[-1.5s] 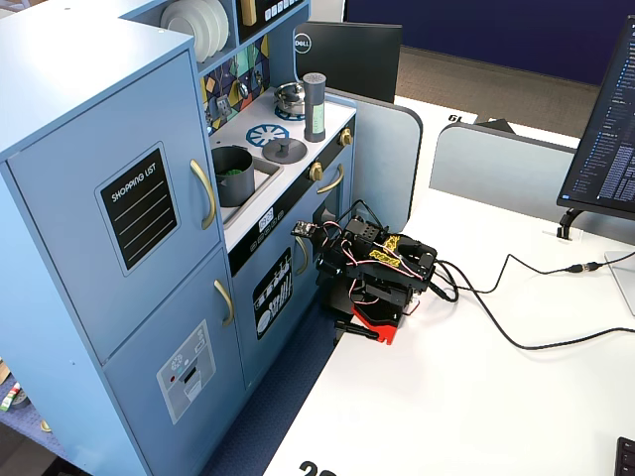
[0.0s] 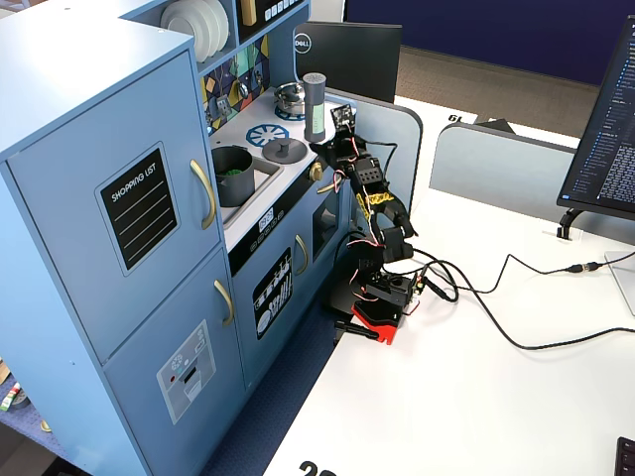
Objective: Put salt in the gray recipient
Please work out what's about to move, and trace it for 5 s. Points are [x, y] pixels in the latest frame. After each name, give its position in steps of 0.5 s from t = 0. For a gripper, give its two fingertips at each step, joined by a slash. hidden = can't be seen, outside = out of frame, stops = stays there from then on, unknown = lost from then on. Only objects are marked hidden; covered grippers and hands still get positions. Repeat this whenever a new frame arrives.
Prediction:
gray salt shaker with green label: [315, 107] [315, 107] [315, 107] [311, 107] [297, 100] [262, 107] [236, 128] [226, 133] [223, 122] stops
black robot gripper: [310, 146]/[323, 143] [301, 128]/[322, 126] [293, 111]/[321, 109] [288, 101]/[316, 101] [282, 91]/[302, 96] [249, 89]/[260, 109] [226, 108]/[222, 136] [216, 113]/[208, 137] [211, 98]/[203, 123] [209, 97]/[202, 122] [212, 102]/[209, 127]

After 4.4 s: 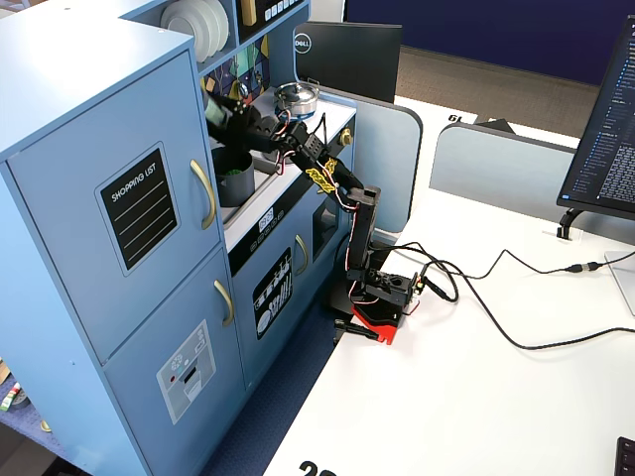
gray salt shaker with green label: [222, 119] [223, 132] [250, 93] [307, 80] [313, 102] [313, 105] stops
black robot gripper: [209, 94]/[201, 119] [209, 109]/[202, 134] [234, 78]/[244, 101] [289, 74]/[314, 76] [296, 97]/[319, 96] [295, 99]/[319, 99] [293, 103]/[321, 102] [298, 115]/[324, 113] [308, 208]/[320, 209] [314, 270]/[319, 272] [317, 284]/[321, 286]

